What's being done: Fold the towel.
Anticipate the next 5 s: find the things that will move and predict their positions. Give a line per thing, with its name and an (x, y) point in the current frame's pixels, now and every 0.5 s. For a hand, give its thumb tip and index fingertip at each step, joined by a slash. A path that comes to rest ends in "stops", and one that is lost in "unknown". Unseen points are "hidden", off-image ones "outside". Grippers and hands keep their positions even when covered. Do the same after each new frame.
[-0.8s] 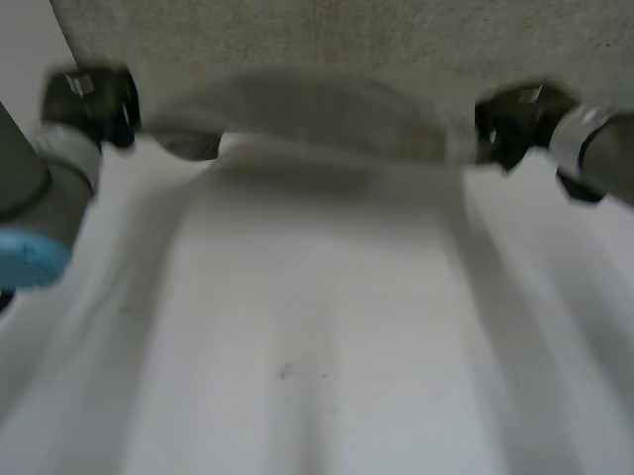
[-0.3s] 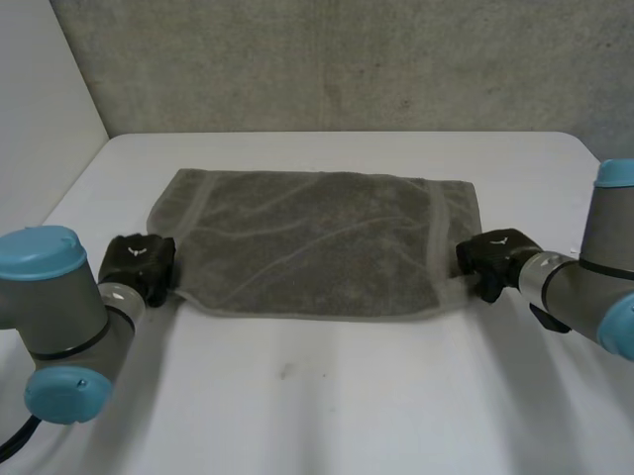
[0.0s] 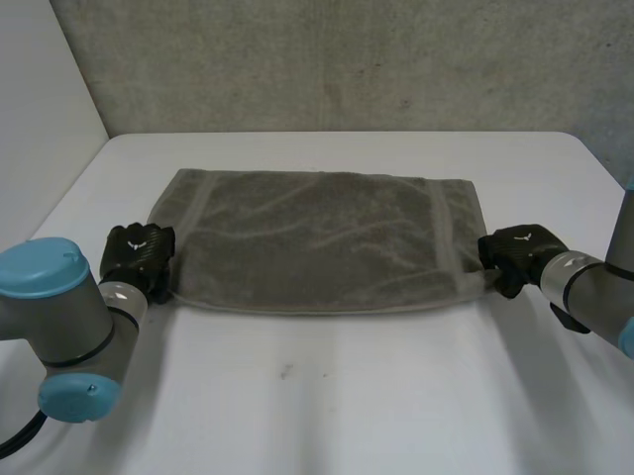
gray towel: (319, 241) (322, 239) (330, 268) (340, 274) (343, 263) (343, 263) (353, 263) (362, 263) stops
left robot hand: (163, 296)/(169, 280) (156, 304)/(163, 288) (128, 329)/(141, 308) (151, 272)/(160, 252) (179, 223)/(189, 168) (173, 262)/(185, 176) (169, 292)/(180, 200) stops
right robot hand: (501, 289)/(487, 267) (515, 281)/(502, 260) (559, 305)/(536, 286) (546, 271)/(525, 253) (521, 199)/(509, 148) (516, 259)/(499, 195) (551, 298)/(536, 260) (602, 285)/(587, 247) (579, 257)/(568, 210) (561, 262)/(546, 223) (565, 278)/(547, 251)

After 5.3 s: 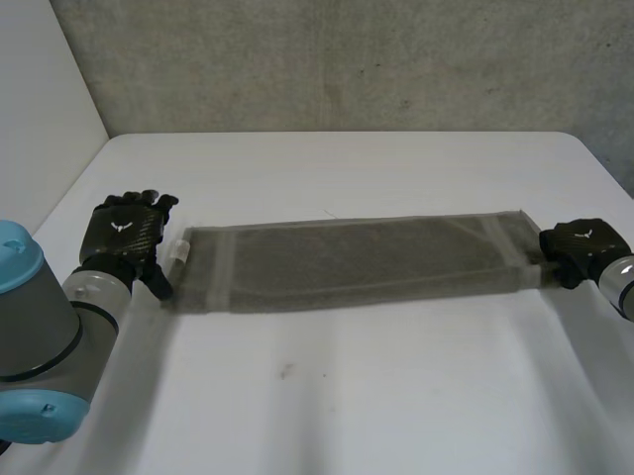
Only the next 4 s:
gray towel: (362, 262) (356, 266) (351, 269) (348, 271) (348, 271) (348, 271) (317, 272) (305, 275) (306, 276)
left robot hand: (167, 295)/(175, 201) (170, 250)/(173, 148) (172, 205)/(171, 94) (179, 182)/(175, 68) (193, 192)/(189, 82) (206, 202)/(203, 96) (205, 196)/(201, 88) (229, 231)/(229, 133) (260, 260)/(264, 172)
right robot hand: (564, 279)/(549, 258) (470, 271)/(449, 239) (375, 264)/(348, 219) (340, 266)/(311, 218) (392, 282)/(369, 244) (444, 299)/(426, 269) (317, 315)/(291, 294) (300, 296)/(266, 236) (346, 259)/(322, 175)

